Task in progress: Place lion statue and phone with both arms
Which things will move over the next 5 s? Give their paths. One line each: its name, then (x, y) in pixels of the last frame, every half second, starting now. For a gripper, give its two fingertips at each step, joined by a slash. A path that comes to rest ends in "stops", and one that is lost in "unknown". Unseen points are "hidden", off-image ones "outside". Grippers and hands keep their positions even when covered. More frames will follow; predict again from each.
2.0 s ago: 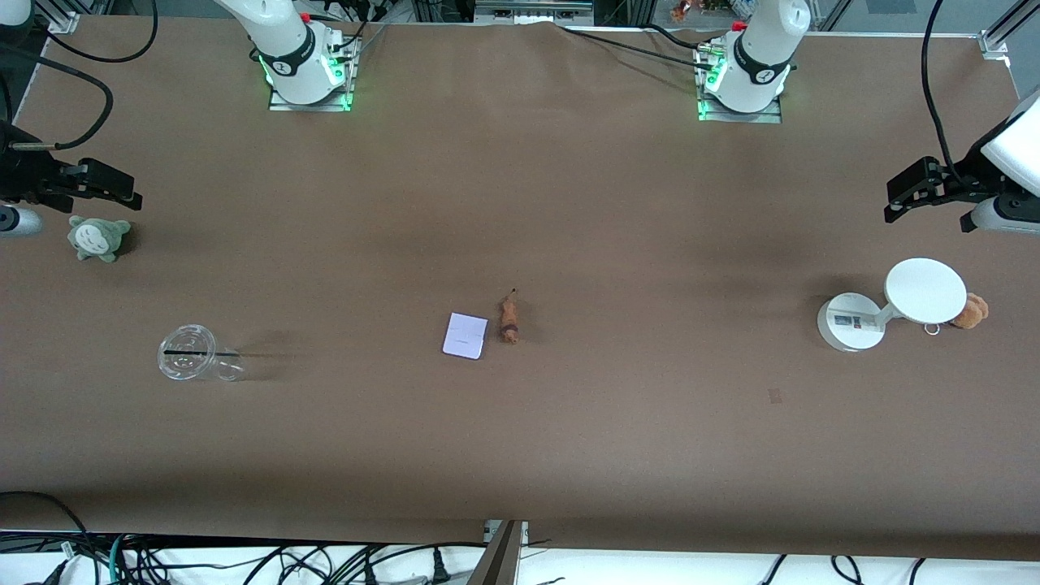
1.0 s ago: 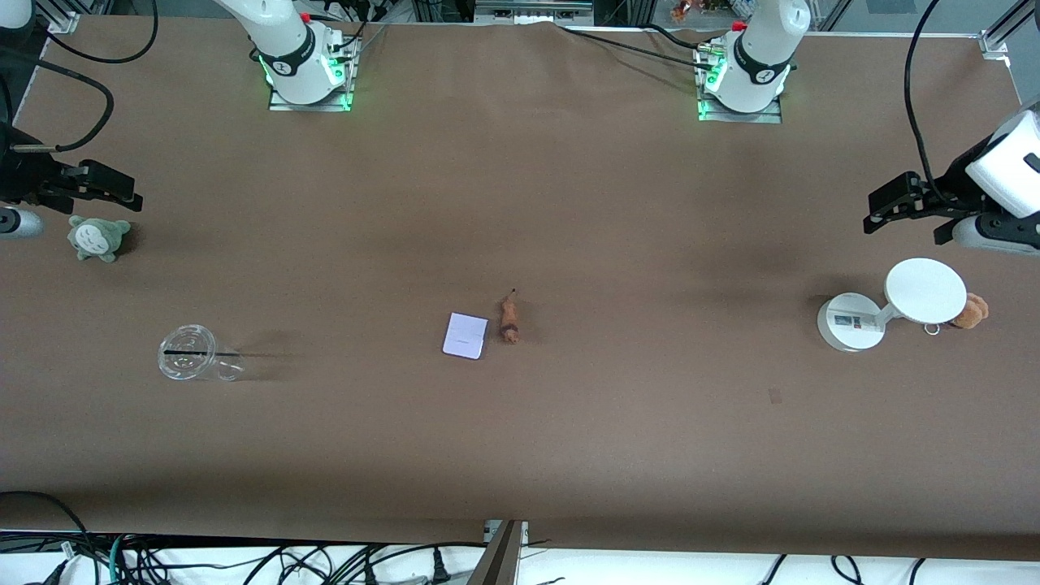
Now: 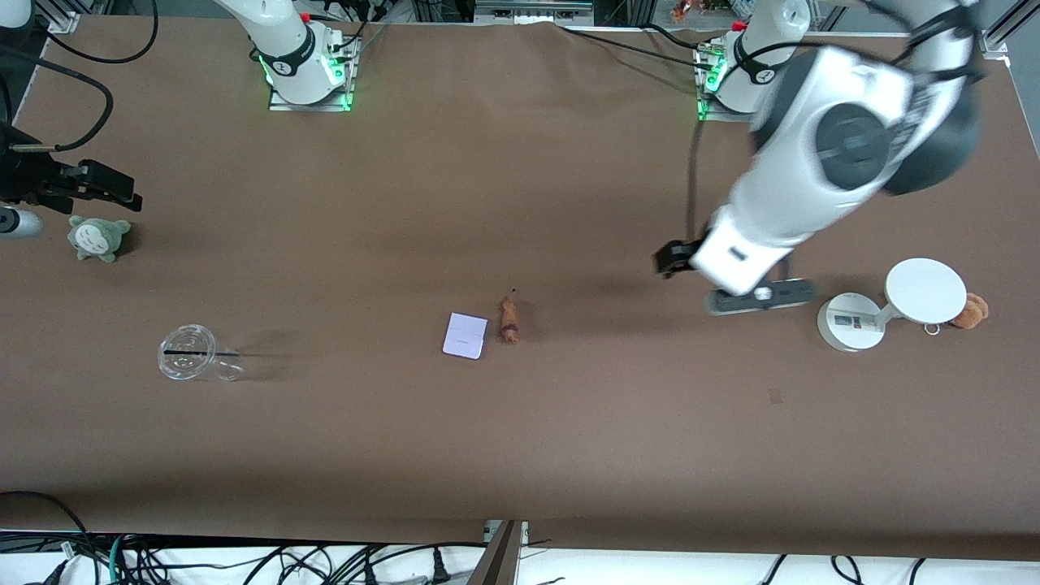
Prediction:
brown lion statue: (509, 318) (509, 318) (509, 318) hidden (513, 321) (519, 324) (576, 335) (662, 351) (746, 367) (759, 372) (769, 372)
robot's left gripper: (666, 271)/(722, 265) (537, 300)/(586, 288) (499, 324)/(543, 313) (487, 327)/(529, 316) (494, 327)/(519, 321) (502, 330)/(518, 326) (563, 346)/(581, 344) (664, 352)/(682, 353) (741, 371)/(759, 373) (755, 377)/(773, 379) (764, 377)/(781, 379)
robot's right gripper: (74, 208)/(137, 205) (74, 208)/(136, 205) (68, 207)/(130, 206) (73, 211)/(134, 210) (97, 225)/(155, 223) (135, 240)/(190, 238) (255, 283)/(305, 290) (337, 304)/(383, 318) (425, 320)/(465, 338) (441, 330)/(479, 347) (447, 330)/(485, 347)

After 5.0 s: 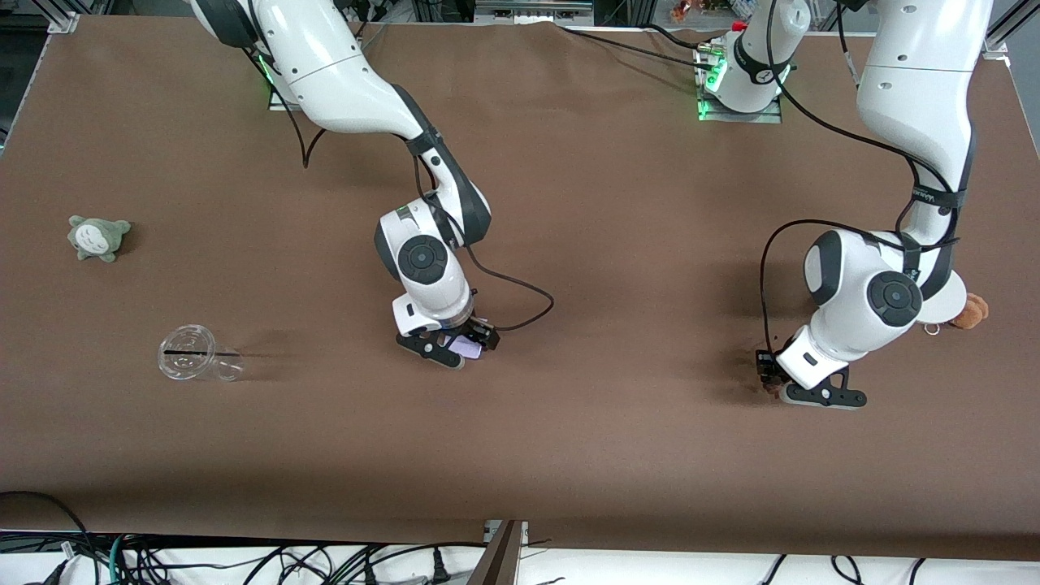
lilac folded phone: (465, 335) (465, 335) (465, 335) (465, 335) (458, 343) (392, 361) (318, 361) (294, 359) (281, 361) stops
robot's left gripper: (762, 377)/(779, 379) (769, 377)/(786, 378) (764, 377)/(782, 379) (754, 372)/(798, 377) (785, 345)/(835, 353) (828, 299)/(887, 313) (867, 255)/(932, 271) (885, 250)/(953, 262) (899, 251)/(967, 251) stops
robot's right gripper: (447, 330)/(485, 346) (444, 333)/(483, 347) (444, 332)/(483, 346) (447, 333)/(485, 346) (444, 341)/(479, 349) (373, 362)/(411, 365) (297, 366)/(336, 362) (272, 364)/(311, 360) (260, 363)/(298, 361) (260, 365)/(304, 362) (247, 382)/(294, 378)

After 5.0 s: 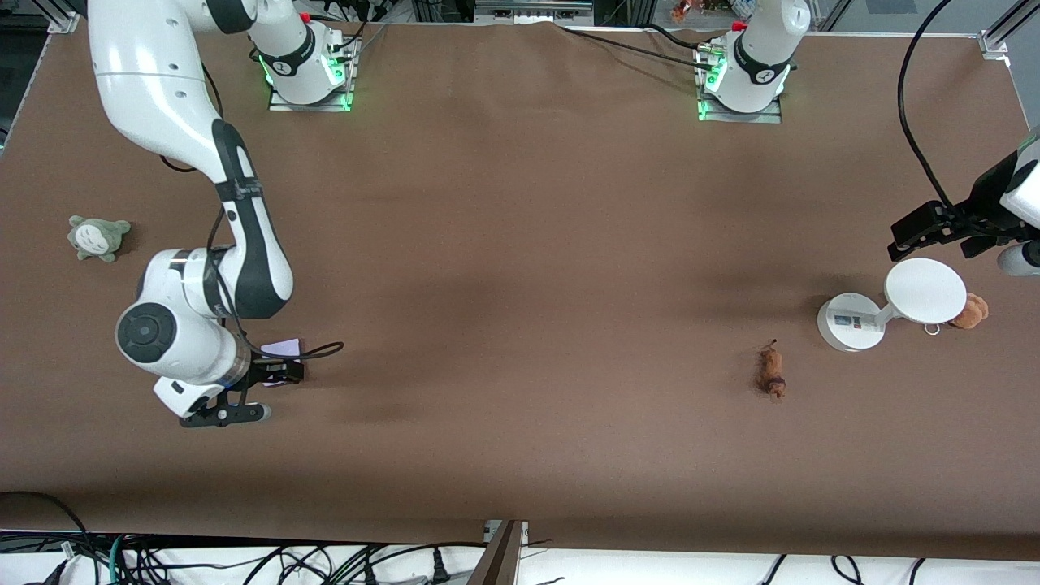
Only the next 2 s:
robot's right gripper: (246, 382)/(294, 378) (210, 357)/(264, 352) (142, 291)/(203, 287) (48, 214)/(115, 214) (67, 204)/(131, 204)

